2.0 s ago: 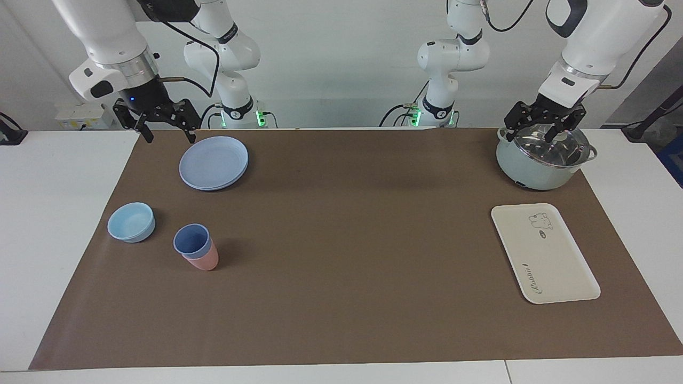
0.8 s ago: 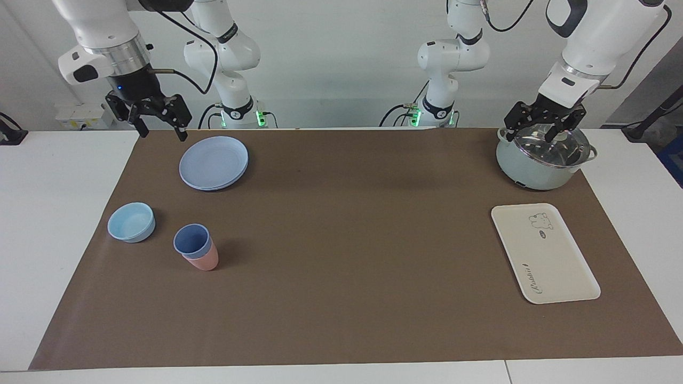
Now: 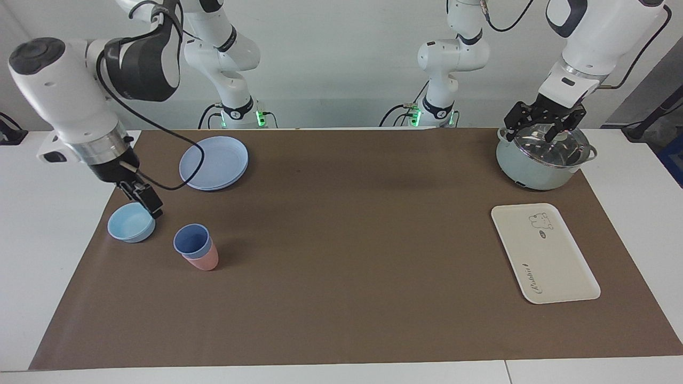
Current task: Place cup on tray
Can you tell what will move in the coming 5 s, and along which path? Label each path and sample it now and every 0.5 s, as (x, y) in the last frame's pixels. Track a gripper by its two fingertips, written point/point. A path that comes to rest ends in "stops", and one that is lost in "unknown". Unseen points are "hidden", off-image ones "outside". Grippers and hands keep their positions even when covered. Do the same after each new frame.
blue cup: (195, 245) (195, 245) (195, 245) (200, 244) (205, 243) (216, 236) (251, 212) (305, 187) (341, 190) (347, 188) (349, 185)
pink cup: (200, 253) (200, 253) (200, 253) (203, 252) (206, 251) (217, 245) (251, 223) (303, 199) (336, 203) (342, 201) (345, 198)
robot's left gripper: (511, 138)/(547, 139) (511, 138)/(547, 139) (511, 138)/(547, 139) (511, 138)/(547, 139) (511, 138)/(547, 139) (511, 138)/(547, 139) (511, 138)/(547, 139) (511, 138)/(547, 139) (508, 139)/(543, 139) (422, 158)/(450, 152) (387, 157)/(405, 154)
robot's right gripper: (134, 221)/(150, 243) (147, 250)/(153, 277) (172, 255)/(175, 281) (192, 249)/(195, 274) (206, 244)/(208, 270) (221, 238)/(224, 259) (257, 212)/(266, 231) (300, 190)/(307, 211) (342, 195)/(343, 218) (349, 188)/(348, 212) (350, 186)/(349, 210)

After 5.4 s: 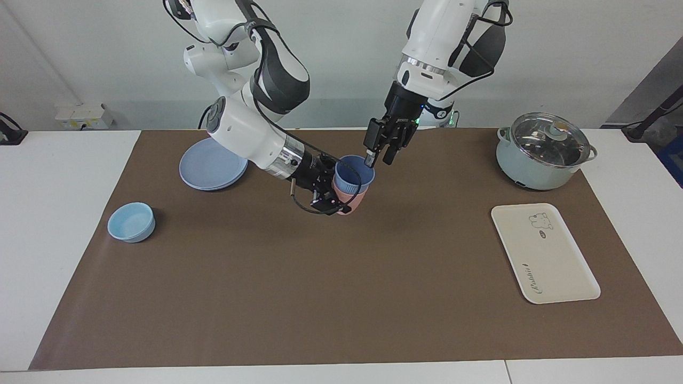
blue cup: (351, 182) (352, 179) (361, 163) (418, 165) (492, 194) (548, 228) (537, 233) stops
pink cup: (347, 195) (346, 194) (345, 193) (325, 199) (286, 216) (230, 235) (228, 237) (216, 242) (212, 244) (207, 248) (206, 249)
robot's left gripper: (367, 171)/(384, 168) (364, 173)/(367, 172) (373, 150)/(374, 149) (435, 152)/(437, 151) (535, 199)/(536, 199) (568, 220)/(569, 220) (550, 226)/(552, 225) (547, 221)/(566, 215) (524, 184)/(557, 181) (476, 170)/(511, 172) (493, 142)/(531, 147)
robot's right gripper: (350, 186)/(349, 210) (347, 188)/(346, 211) (347, 187)/(347, 211) (326, 194)/(325, 219) (274, 219)/(272, 243) (238, 229)/(235, 252) (234, 230)/(231, 253) (225, 236)/(222, 258) (217, 242)/(212, 265) (183, 243)/(182, 266) (141, 221)/(163, 230)

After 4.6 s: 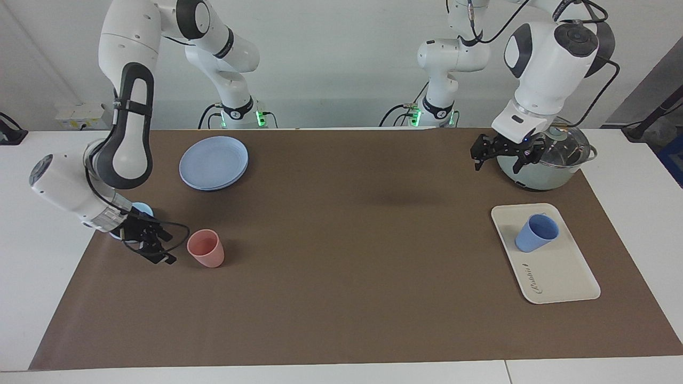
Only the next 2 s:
robot's left gripper: (479, 167)/(515, 170) (498, 135)/(536, 141) stops
robot's right gripper: (168, 240)/(173, 260) (140, 213)/(166, 217) (146, 175)/(184, 172) (146, 154)/(188, 150) (146, 147)/(186, 148)

